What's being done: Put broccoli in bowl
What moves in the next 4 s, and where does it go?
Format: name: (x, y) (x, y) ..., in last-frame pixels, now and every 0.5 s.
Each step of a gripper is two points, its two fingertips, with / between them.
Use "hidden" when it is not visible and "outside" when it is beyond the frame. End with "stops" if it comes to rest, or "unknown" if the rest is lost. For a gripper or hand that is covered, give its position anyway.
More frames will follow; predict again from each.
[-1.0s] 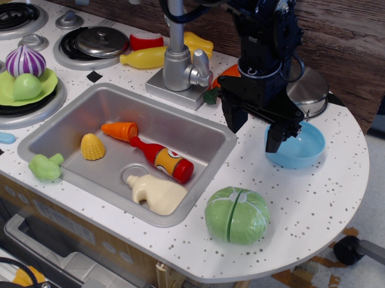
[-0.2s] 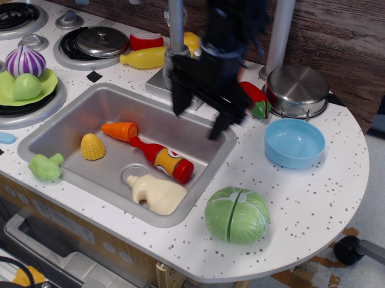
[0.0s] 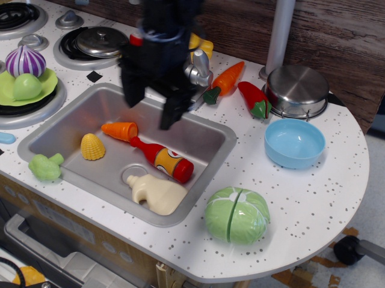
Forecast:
green toy broccoli: (46, 166) (46, 166) (46, 166) (43, 163) (41, 162) (83, 138) (200, 104) (245, 107) (291, 109)
black robot gripper: (131, 106)/(164, 129) (62, 116)/(94, 139) (28, 134)/(58, 153) (27, 154)/(57, 172) (27, 159)/(57, 178) (70, 137)/(102, 156) (185, 106)/(219, 124) (228, 110)/(264, 125) (271, 113)/(310, 127)

